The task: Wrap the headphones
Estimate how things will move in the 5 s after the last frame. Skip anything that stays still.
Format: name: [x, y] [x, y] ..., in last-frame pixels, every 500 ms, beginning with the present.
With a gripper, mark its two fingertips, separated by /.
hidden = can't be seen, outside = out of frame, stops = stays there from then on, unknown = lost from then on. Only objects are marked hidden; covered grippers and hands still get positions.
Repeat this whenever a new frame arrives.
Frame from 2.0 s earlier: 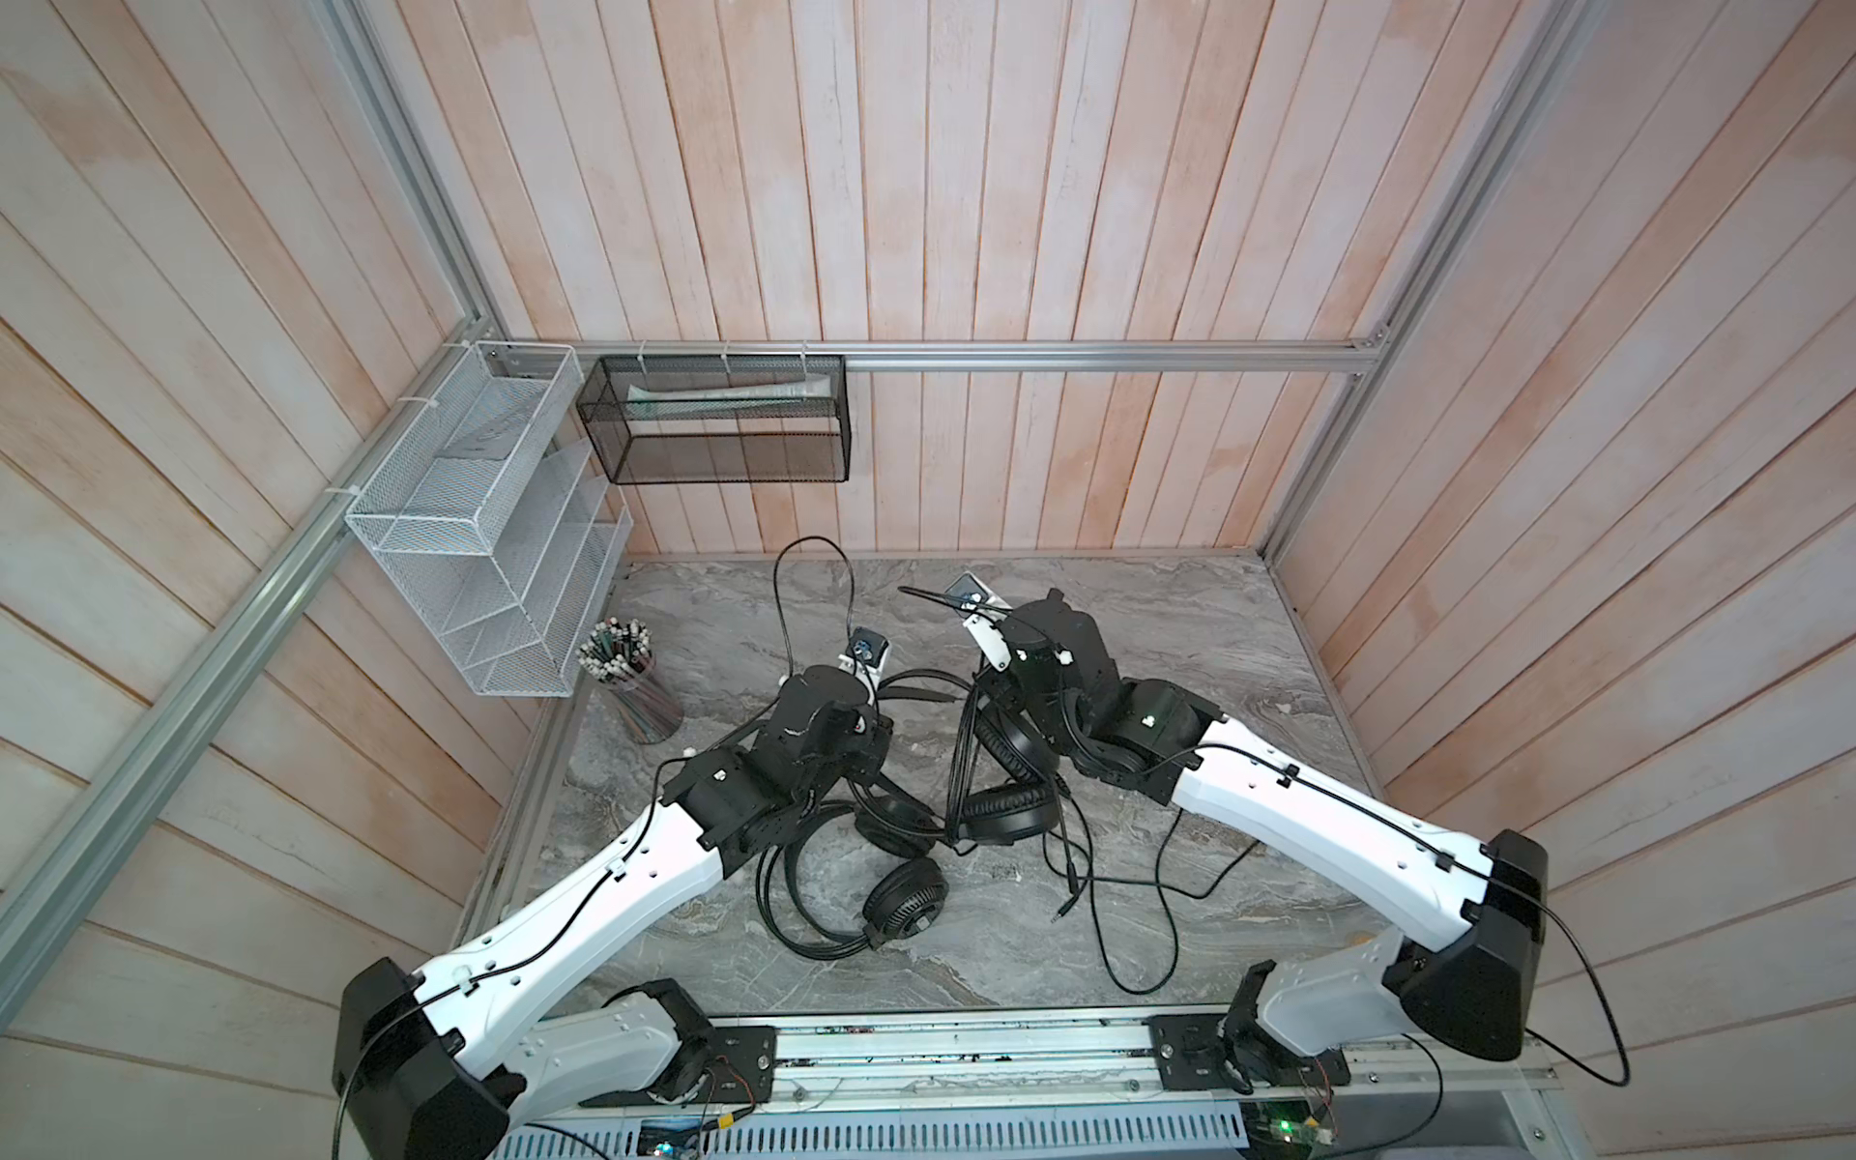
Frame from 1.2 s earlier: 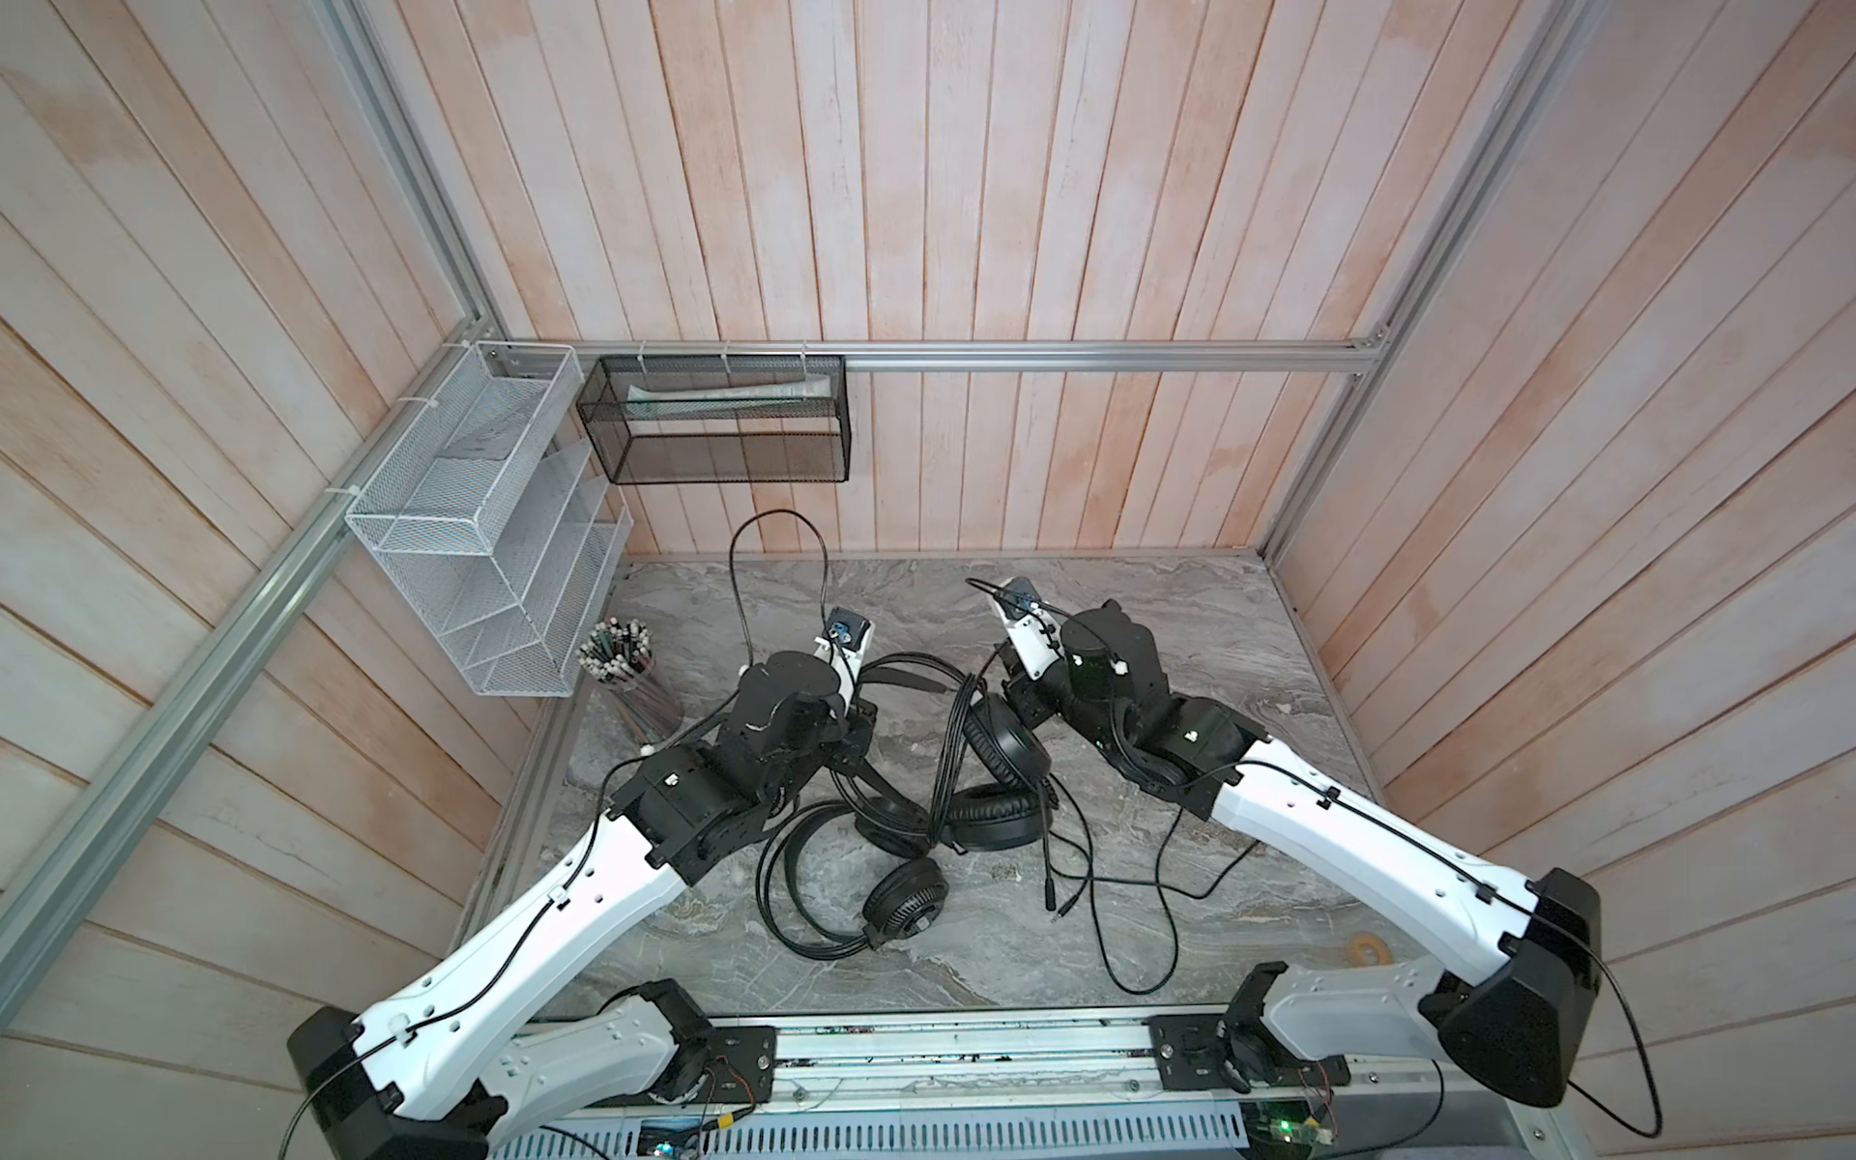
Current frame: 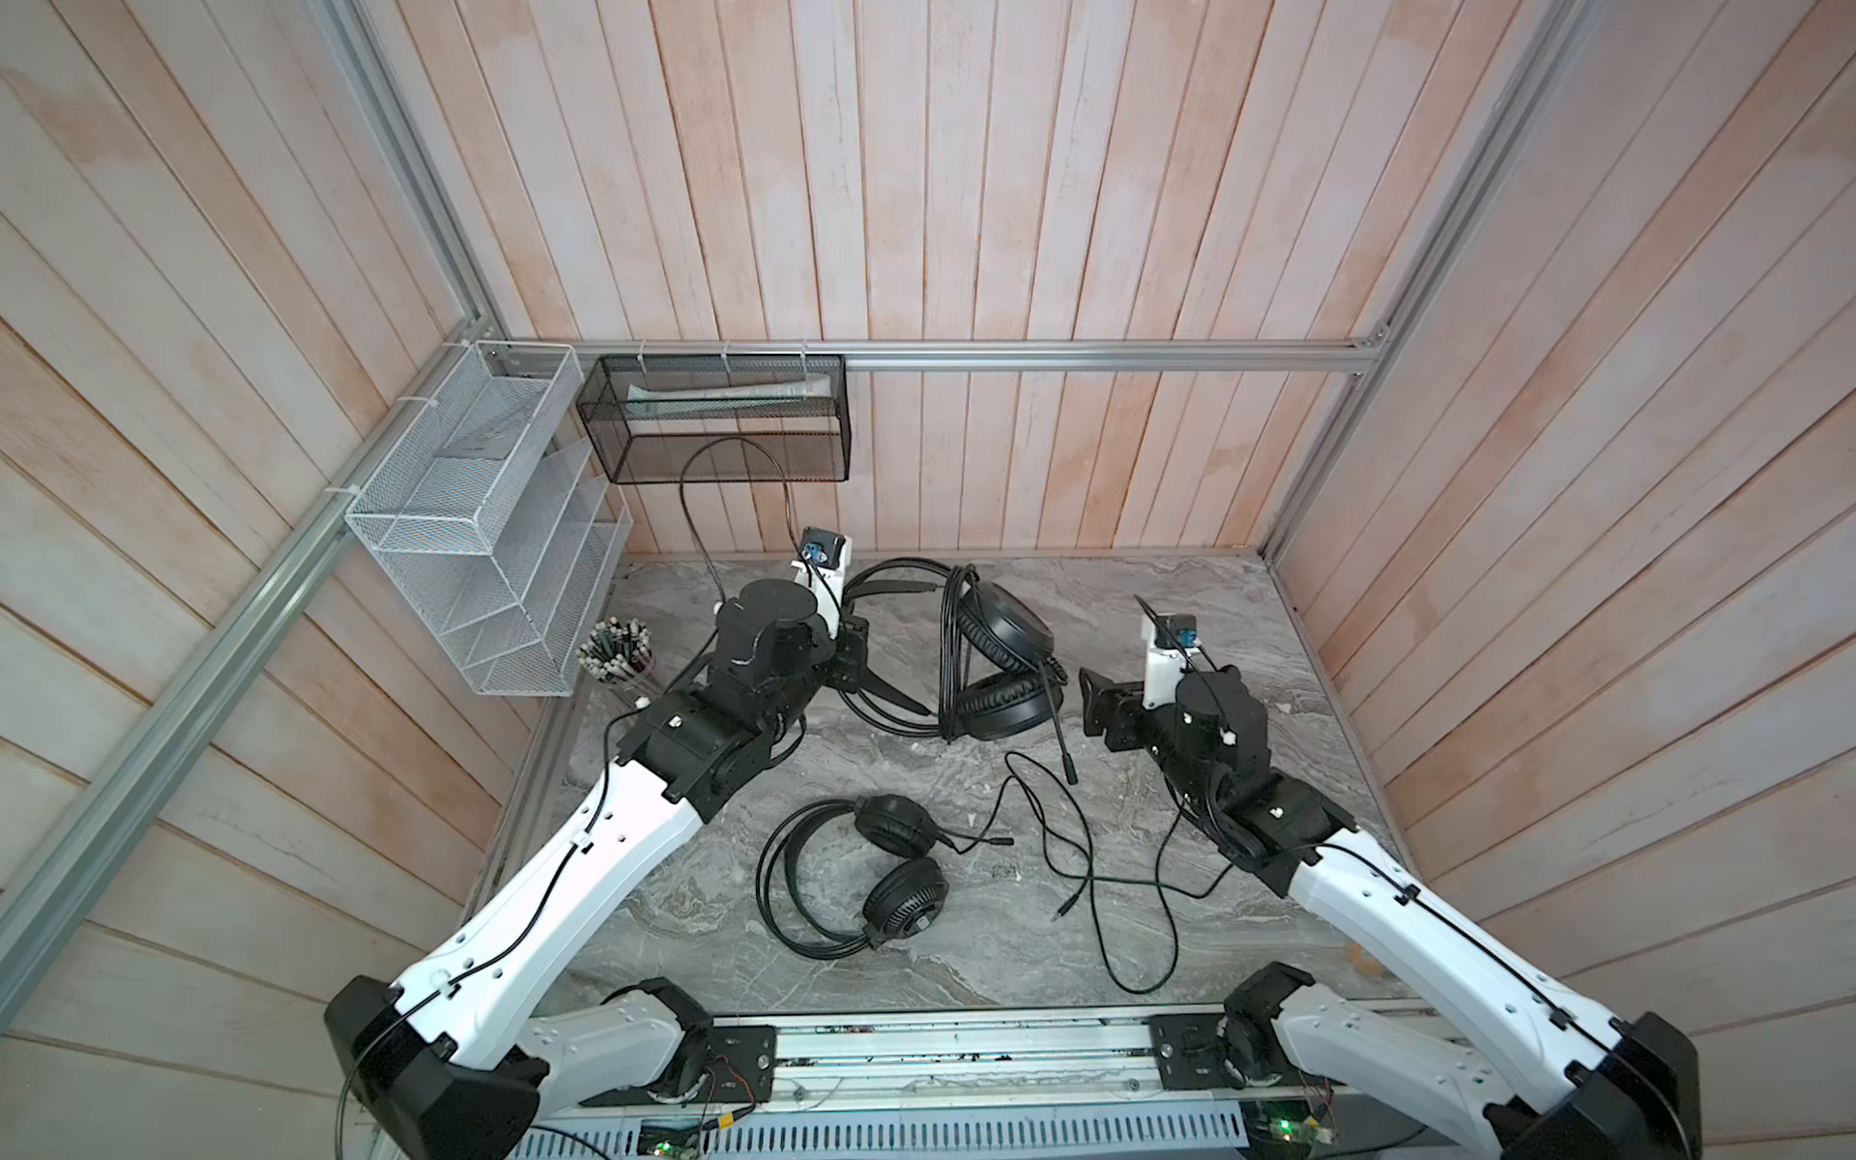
robot's left gripper: [848, 603]/[853, 604] [865, 584]/[869, 584] [885, 612]/[889, 613] [883, 646]/[887, 646] [884, 642]/[892, 643] [884, 634]/[903, 635] [890, 632]/[910, 633] [887, 649]/[920, 651] [875, 607]/[934, 608] [764, 571]/[833, 547] [669, 701]/[747, 675]
robot's right gripper: [1082, 673]/[1148, 666] [1157, 706]/[1233, 730] [1163, 758]/[1235, 784] [1158, 758]/[1226, 782] [1153, 759]/[1219, 781] [1152, 758]/[1218, 780] [1151, 759]/[1217, 781] [1150, 759]/[1216, 780] [1147, 760]/[1214, 780] [1086, 641]/[1117, 647] [996, 624]/[1022, 627]

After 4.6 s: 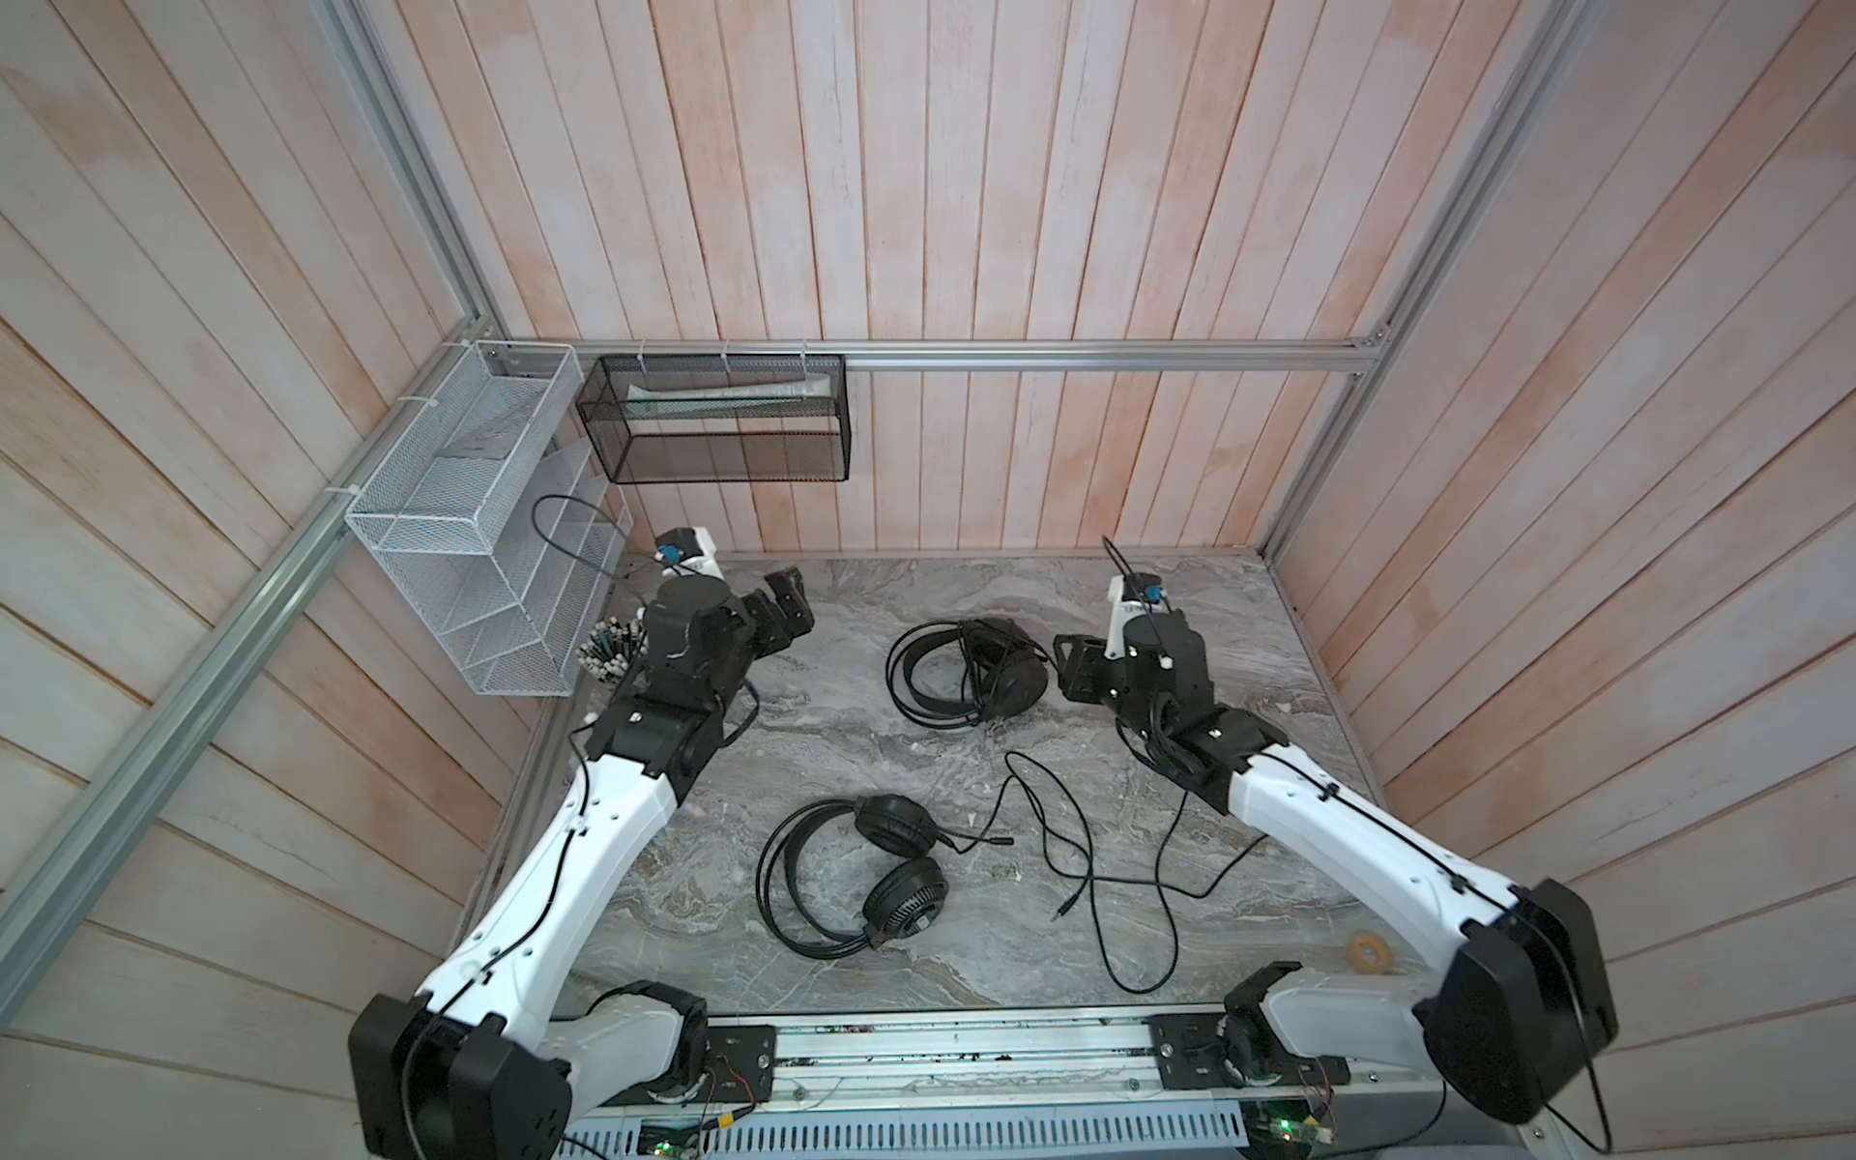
robot's left gripper: [731, 602]/[800, 574] [665, 712]/[744, 687] [661, 715]/[742, 692] [661, 715]/[742, 692] [662, 717]/[744, 695] [662, 717]/[744, 695] [662, 717]/[744, 695] [663, 716]/[745, 695] [667, 717]/[749, 697] [671, 717]/[752, 697] [709, 777]/[779, 744]
robot's right gripper: [1057, 640]/[1088, 645] [989, 627]/[1013, 629] [988, 636]/[1014, 638] [999, 635]/[1023, 637] [1002, 639]/[1022, 642] [1005, 647]/[1015, 648] [993, 634]/[997, 634] [964, 629]/[968, 629] [968, 643]/[977, 641] [950, 620]/[1004, 610] [1011, 666]/[1082, 658]

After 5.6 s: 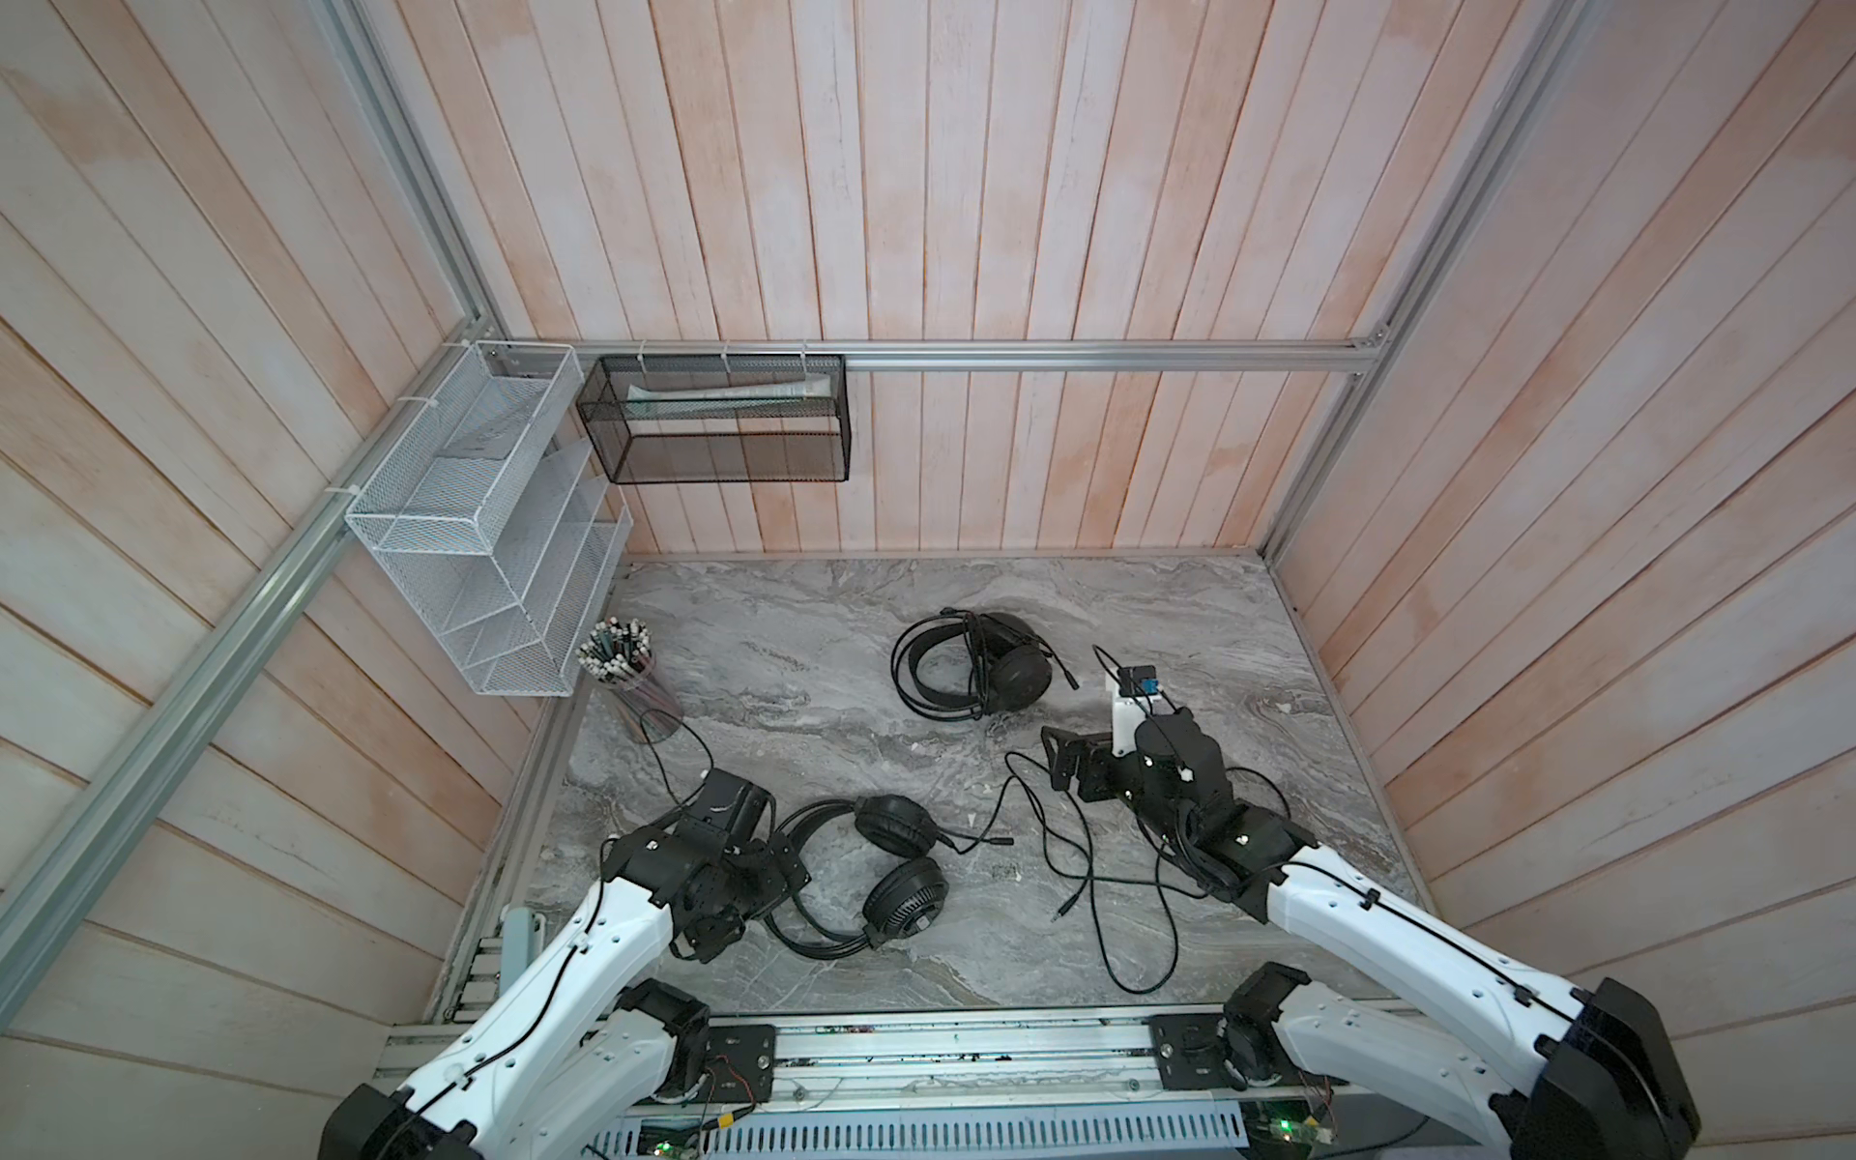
black headphones with long cable and microphone: [853, 876] [853, 876] [851, 872] [848, 865] [858, 835] [872, 751] [869, 699] [865, 704] [862, 709] stops
robot's left gripper: [735, 929]/[800, 879] [749, 942]/[801, 903] [754, 925]/[790, 900] [766, 900]/[768, 899] [772, 868]/[775, 866] [785, 762]/[789, 761] [778, 700]/[781, 699] [771, 697]/[774, 697] [768, 704]/[772, 703] [766, 712]/[770, 711] [769, 718]/[773, 718]
robot's right gripper: [1045, 731]/[1113, 724] [1029, 753]/[1095, 745] [1029, 760]/[1095, 753] [1027, 760]/[1092, 753] [1036, 754]/[1098, 745] [1059, 762]/[1109, 730] [1060, 770]/[1096, 738] [1009, 790]/[1029, 753] [972, 820]/[992, 784] [970, 787]/[982, 774] [981, 762]/[996, 754]

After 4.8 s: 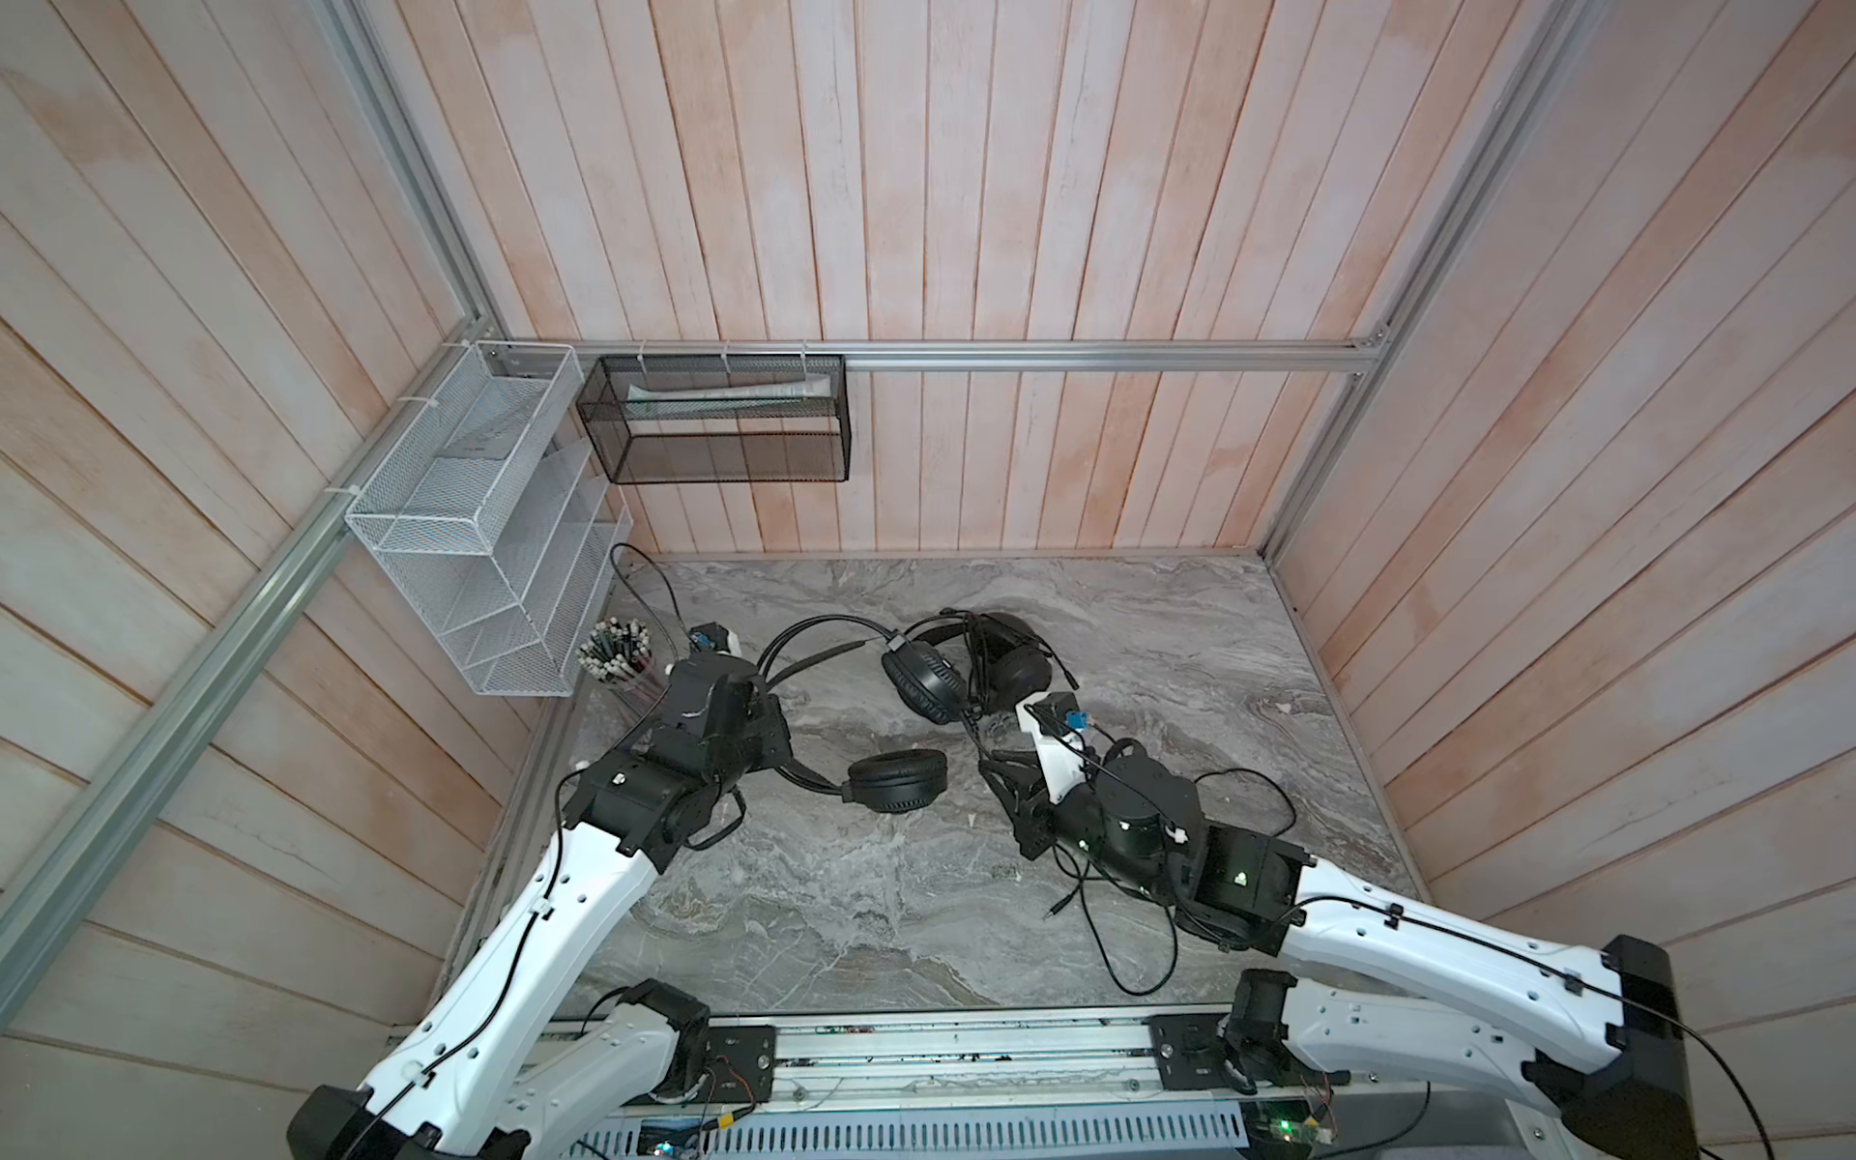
black headphones with long cable and microphone: [864, 713] [873, 728] [876, 737] [879, 742] [884, 745] [884, 749] [869, 738] [868, 739] [868, 738] [861, 735] [873, 759]
robot's left gripper: [765, 716]/[769, 715] [772, 725]/[775, 724] [772, 733]/[775, 733] [777, 734]/[780, 734] [777, 732]/[780, 732] [784, 741]/[787, 741] [772, 721]/[775, 721] [768, 741]/[772, 740] [767, 739]/[771, 738] [760, 738]/[764, 737] [773, 753]/[777, 752]
robot's right gripper: [981, 763]/[993, 756] [978, 766]/[992, 758] [993, 752]/[998, 750] [1003, 750]/[1011, 747] [983, 759]/[988, 758] [981, 755]/[1012, 746] [1008, 816]/[1053, 778] [1005, 896]/[1025, 839] [975, 911]/[980, 887] [1026, 801]/[1028, 798] [979, 782]/[982, 778]

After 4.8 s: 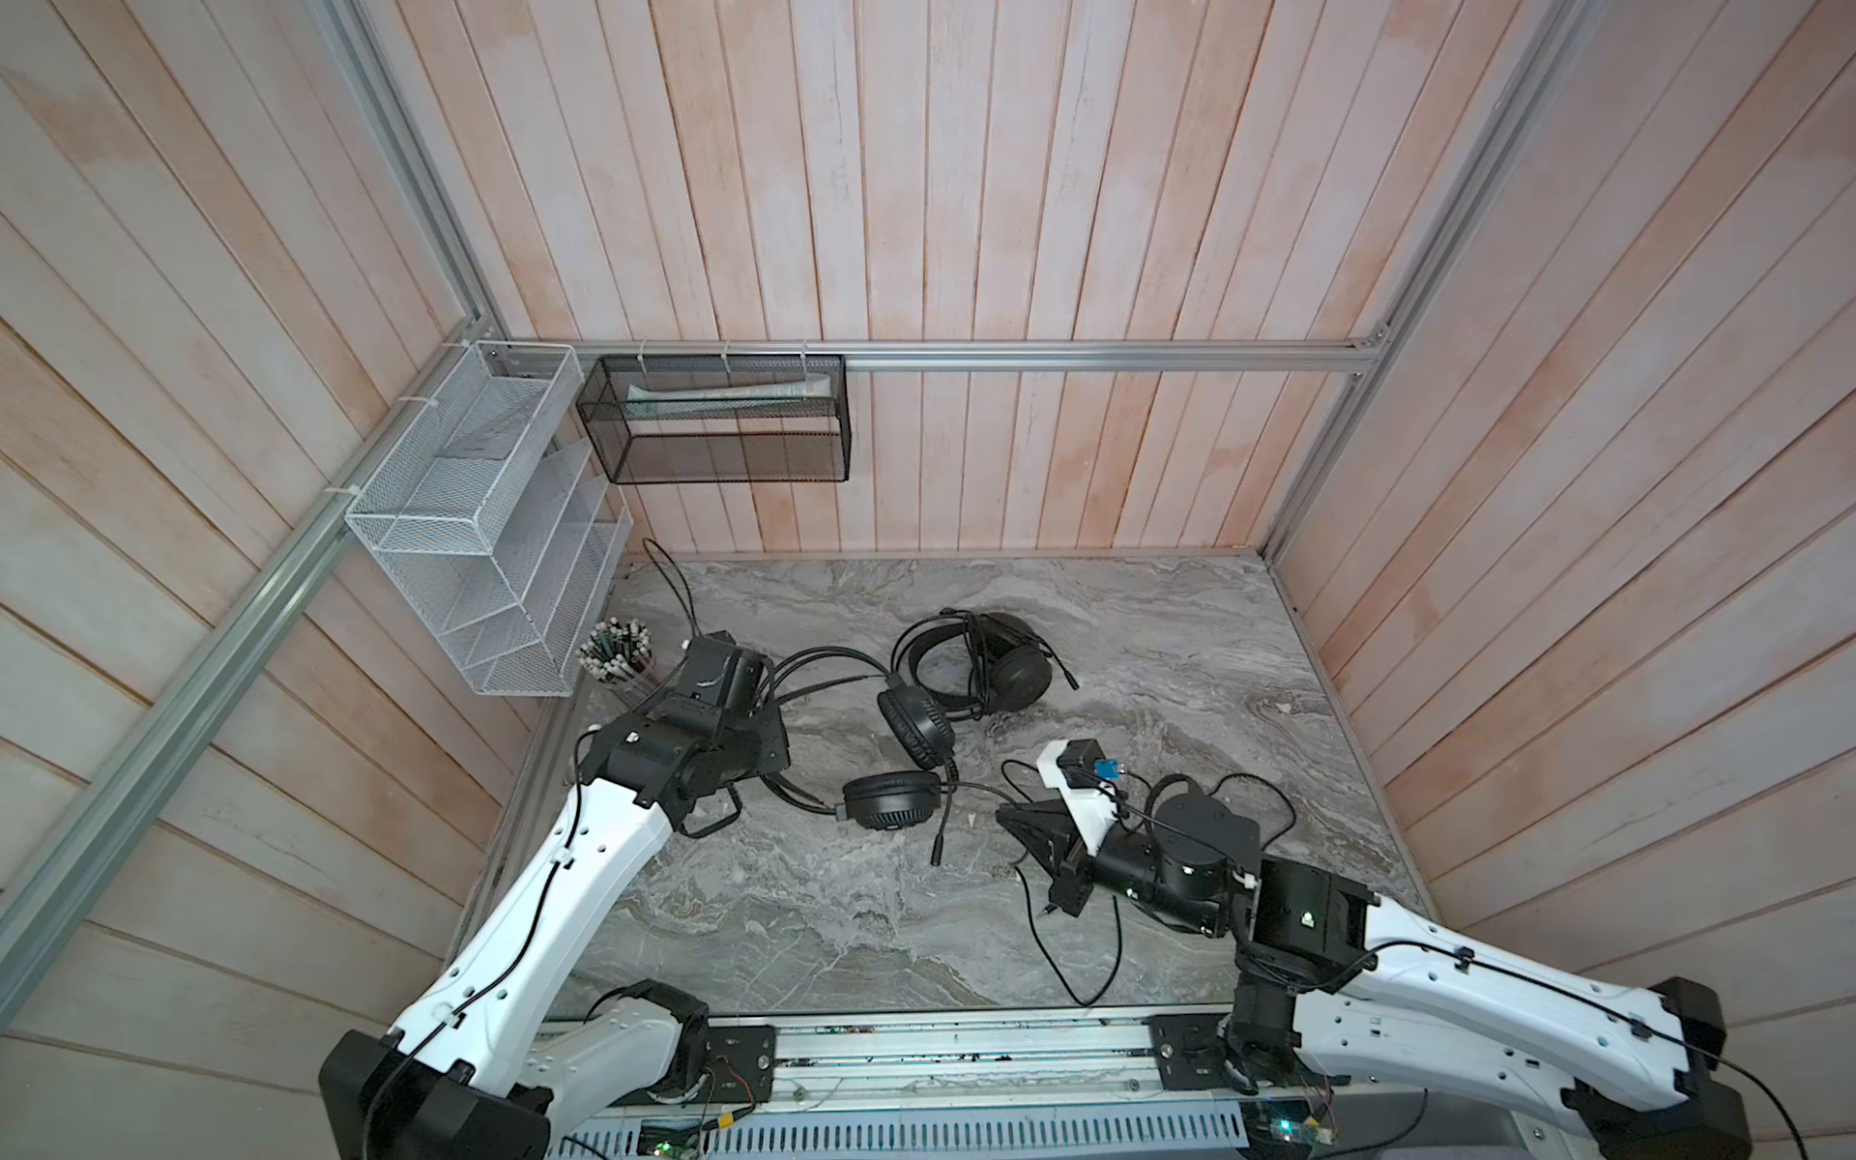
black headphones with long cable and microphone: [861, 739] [890, 787] [902, 820] [902, 824] [886, 791] [853, 745] [828, 717] [809, 702] [792, 694] stops
robot's left gripper: [762, 741]/[766, 740] [797, 767]/[801, 767] [810, 761]/[814, 762] [818, 772]/[822, 773] [798, 766]/[801, 767] [757, 732]/[761, 731] [734, 726]/[738, 725] [724, 725]/[727, 723] [709, 739]/[712, 737] stops
robot's right gripper: [998, 813]/[1000, 809] [962, 743]/[965, 739] [961, 693]/[973, 681] [958, 671]/[983, 649] [1006, 689]/[1056, 654] [1007, 886]/[1042, 830] [1049, 847]/[1088, 809] [1024, 849]/[1072, 826] [1008, 843]/[1050, 821] [985, 897]/[1017, 870] [976, 886]/[1000, 868]

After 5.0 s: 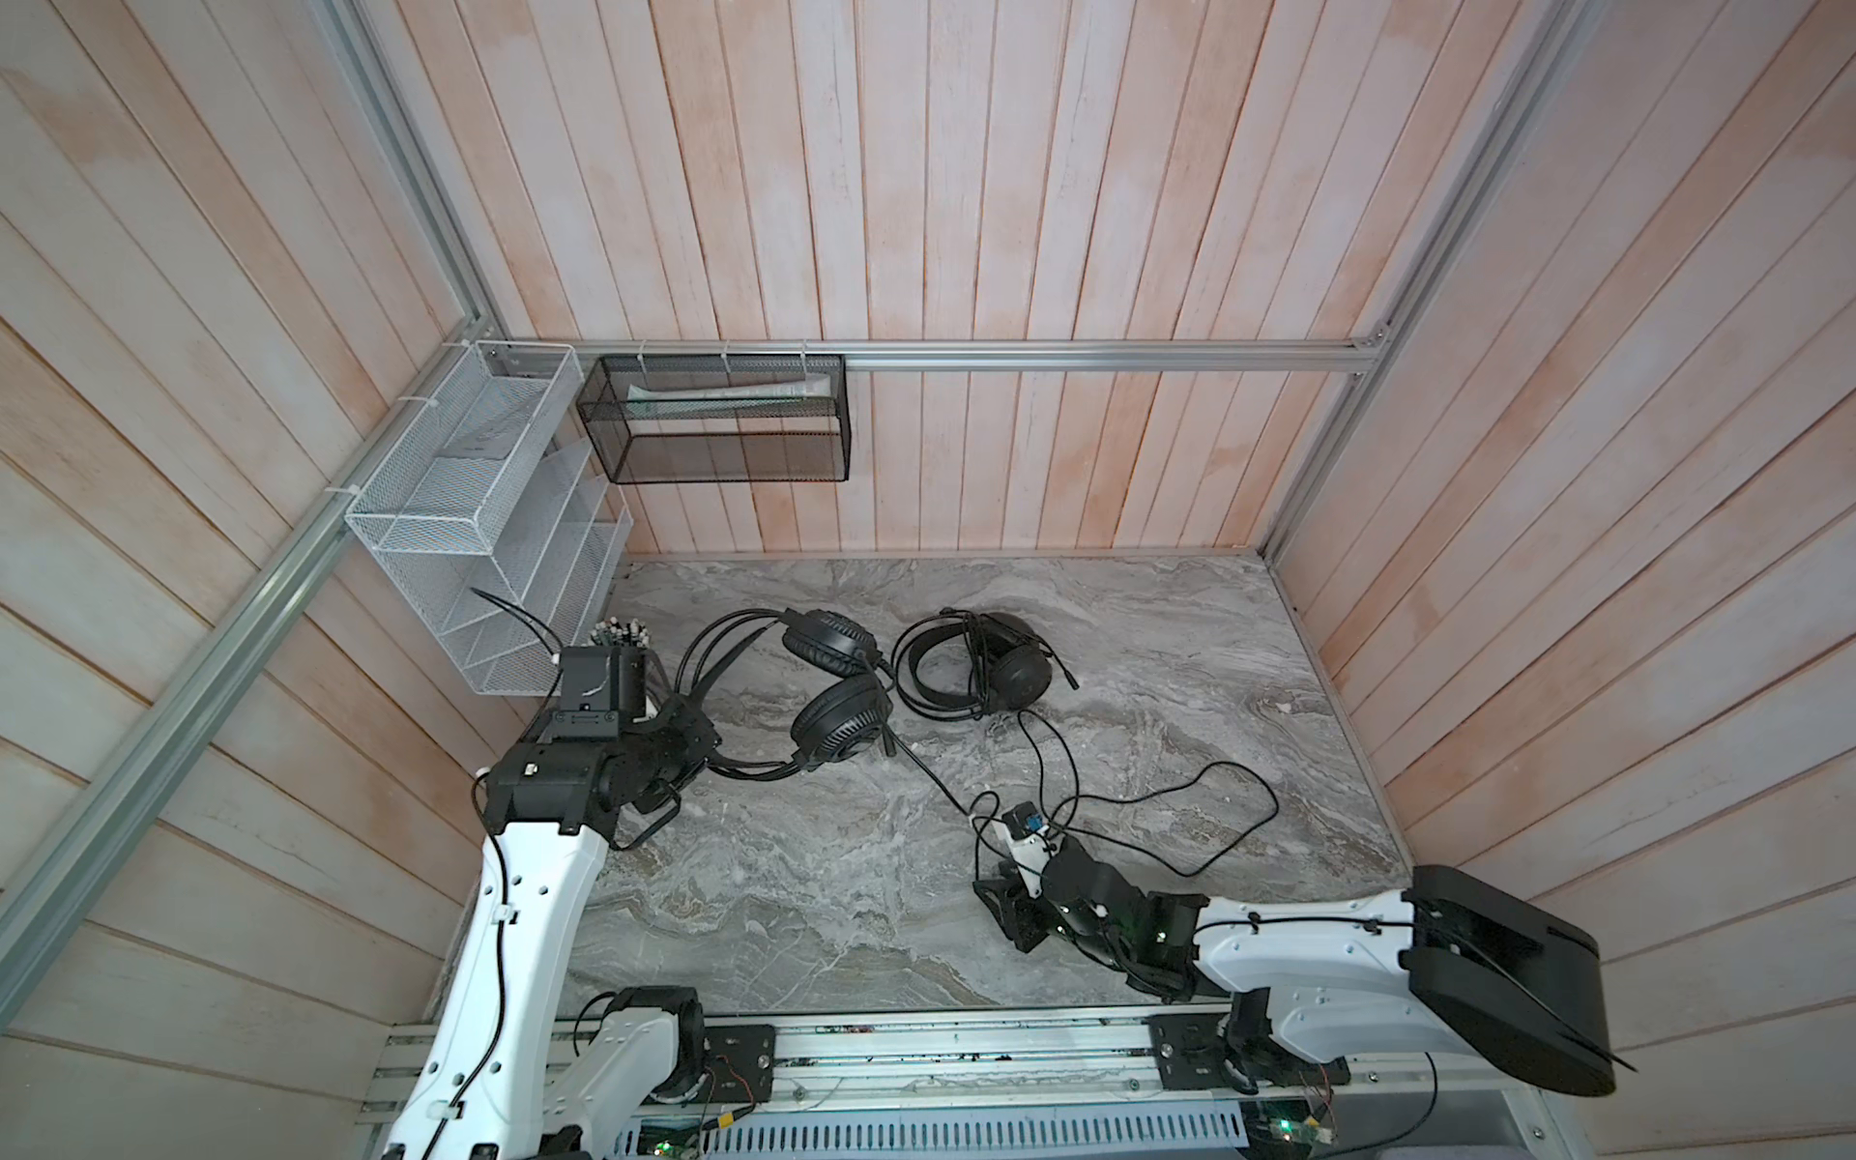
black headphones with long cable and microphone: [786, 693] [786, 705] [818, 728] [861, 781] [900, 826] [918, 832] [935, 820] [944, 802] [952, 721] [947, 644] [940, 583]
robot's left gripper: [708, 744]/[710, 741] [708, 751]/[710, 748] [733, 753]/[736, 752] [811, 773]/[815, 774] [807, 766]/[810, 767] [834, 764]/[836, 766] [850, 766]/[853, 767] [856, 753]/[859, 753] [876, 693]/[878, 692] [857, 599]/[859, 598] [844, 582]/[847, 581]
robot's right gripper: [976, 886]/[1000, 868] [984, 830]/[987, 828] [1037, 752]/[1039, 749] [1025, 602]/[1029, 599] [1024, 577]/[1027, 575] [1015, 591]/[1018, 589] [1017, 563]/[1021, 562] [1008, 601]/[1011, 600] [969, 677]/[971, 676] [953, 719]/[970, 697] [978, 769]/[1006, 732]

